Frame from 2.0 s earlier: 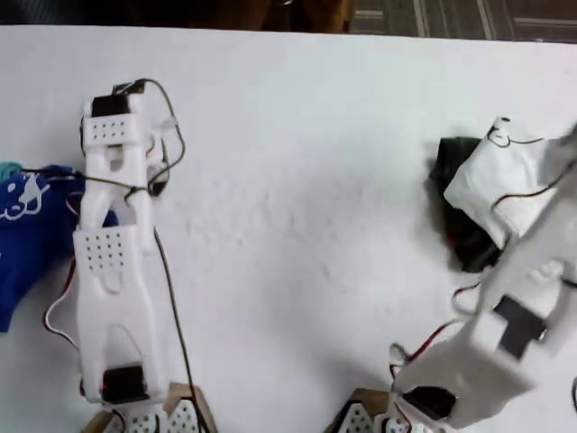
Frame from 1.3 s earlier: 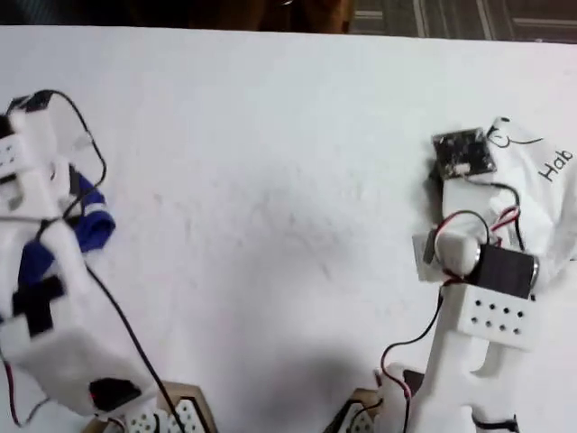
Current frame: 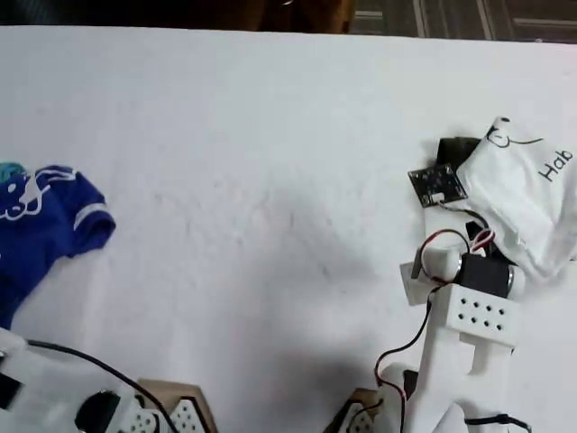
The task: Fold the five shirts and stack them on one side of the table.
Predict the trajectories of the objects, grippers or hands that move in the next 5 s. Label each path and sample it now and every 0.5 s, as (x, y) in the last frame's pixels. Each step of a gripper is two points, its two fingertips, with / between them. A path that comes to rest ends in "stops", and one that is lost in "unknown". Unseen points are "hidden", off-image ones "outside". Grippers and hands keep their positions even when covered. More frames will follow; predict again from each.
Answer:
blue printed shirt: (32, 238) (32, 239) (32, 239) (45, 241) (116, 264) (176, 281) (176, 281) (176, 281) (175, 281) (178, 277) (251, 246)
left gripper: outside outside outside (35, 202)/(25, 198) (139, 208)/(124, 202) (154, 235)/(132, 218) outside outside outside outside (40, 290)/(9, 289)
right gripper: (415, 267)/(438, 262) (415, 267)/(439, 262) (415, 267)/(439, 263) (415, 269)/(438, 264) (415, 269)/(438, 264) (414, 268)/(438, 263) (348, 256)/(370, 244) (251, 250)/(272, 226) (207, 271)/(227, 245) (218, 241)/(228, 233) (324, 181)/(334, 174)

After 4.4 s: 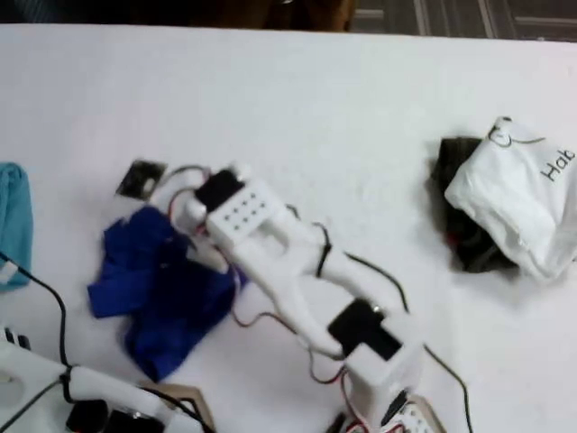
blue printed shirt: (174, 281) (229, 253) (296, 233) (297, 236) (298, 236) (298, 236) (299, 236) (297, 236) (287, 234) (269, 232) (251, 229)
left gripper: outside outside (74, 283)/(44, 273) (146, 271)/(120, 246) (199, 269)/(179, 236) (217, 257)/(195, 227) (223, 256)/(206, 230) (215, 237)/(208, 228) (182, 206)/(175, 198) (133, 193)/(127, 183) (84, 179)/(78, 169)
right gripper: (207, 258)/(217, 249) (296, 190)/(306, 183) (393, 179)/(406, 167) (419, 209)/(436, 187) (436, 224)/(450, 198) (439, 227)/(453, 200) (439, 227)/(453, 200) (439, 227)/(453, 200) (413, 235)/(427, 207) (346, 253)/(361, 225) (279, 271)/(295, 242)

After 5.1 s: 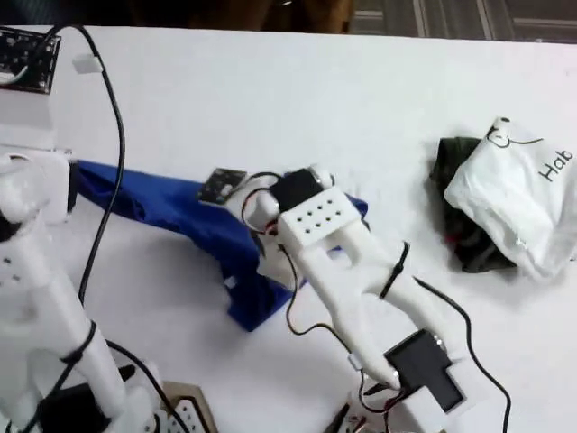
blue printed shirt: (247, 228) (248, 228) (248, 228) (246, 229) (252, 228) (286, 223) (300, 233) (316, 239) (318, 239) (321, 239) (330, 239)
left gripper: (74, 176)/(68, 166) (76, 169)/(71, 159) (78, 164)/(73, 154) (78, 164)/(73, 154) (77, 165)/(67, 154) (73, 170)/(44, 155) (126, 176)/(98, 159) (255, 190)/(229, 169) (274, 251)/(262, 217) (269, 322)/(271, 286) (275, 325)/(278, 301)
right gripper: (266, 274)/(282, 245) (246, 277)/(264, 250) (231, 275)/(248, 253) (244, 247)/(253, 238) (294, 194)/(303, 186) (371, 182)/(379, 174) (389, 198)/(397, 189) (420, 226)/(427, 216) (425, 232)/(432, 223) (428, 232)/(435, 223) (440, 233)/(447, 224)

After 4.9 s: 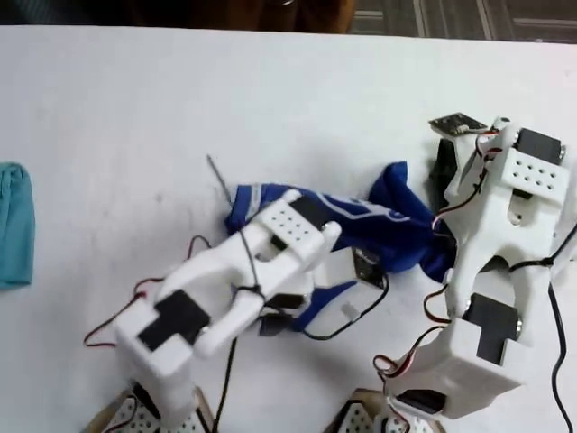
blue printed shirt: (330, 239) (328, 238) (326, 236) (317, 239) (305, 233) (290, 233) (285, 235) (280, 238) (277, 236) (280, 234) (293, 231)
white printed shirt: (522, 197) (522, 197) (522, 197) (522, 197) (522, 197) (522, 197) (522, 197) (522, 197) (522, 197) (526, 196) (535, 195)
left gripper: (271, 330)/(275, 305) (288, 304)/(288, 285) (304, 278)/(301, 265) (261, 206)/(254, 197) (197, 195)/(193, 185) (166, 190)/(161, 180) (166, 185)/(162, 175) (167, 179)/(162, 169) (169, 171)/(164, 162) (177, 166)/(171, 157) (190, 165)/(183, 158)
right gripper: (440, 233)/(447, 224) (440, 233)/(447, 224) (440, 233)/(447, 224) (436, 232)/(444, 223) (404, 210)/(411, 201) (371, 203)/(380, 194) (364, 209)/(371, 192) (356, 215)/(362, 190) (350, 235)/(360, 209) (366, 236)/(378, 213) (415, 206)/(426, 187)

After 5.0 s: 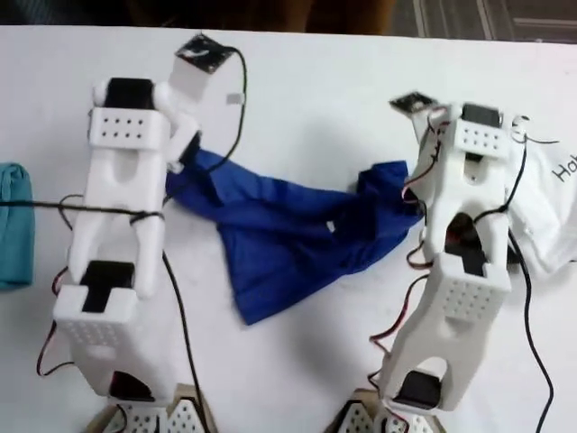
blue printed shirt: (293, 231) (291, 231) (289, 231) (289, 231) (290, 225) (292, 200) (275, 183) (278, 251) (279, 247) (278, 220) (280, 226)
left gripper: (190, 165)/(183, 158) (191, 165)/(184, 158) (191, 164)/(183, 157) (192, 164)/(185, 157) (186, 159)/(179, 151) (157, 131)/(152, 121) (65, 119)/(53, 112) (19, 199)/(7, 193) (65, 175)/(55, 169) (131, 120)/(122, 113) (178, 143)/(170, 135)
right gripper: (415, 206)/(426, 187) (364, 206)/(375, 177) (336, 229)/(347, 203) (340, 220)/(349, 210) (371, 183)/(380, 175) (406, 129)/(416, 122) (488, 139)/(502, 133) (525, 199)/(541, 194) (488, 176)/(502, 171) (436, 130)/(448, 125) (415, 152)/(426, 145)

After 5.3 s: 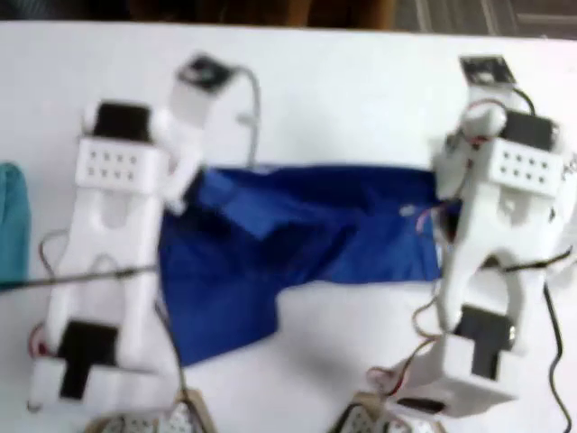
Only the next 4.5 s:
left gripper: (198, 198)/(191, 189) (196, 255)/(189, 246) (194, 297)/(189, 283) (189, 301)/(182, 276) (192, 242)/(174, 227) (201, 220)/(175, 212) (197, 226)/(178, 218) (189, 226)/(177, 220) (187, 224)/(176, 218) (186, 209)/(169, 202)
right gripper: (441, 196)/(450, 188) (435, 214)/(443, 206) (427, 232)/(436, 224) (420, 247)/(429, 238) (416, 260)/(426, 249) (417, 268)/(428, 248) (408, 221)/(425, 199) (384, 189)/(404, 175) (379, 177)/(395, 168) (377, 152)/(396, 143)

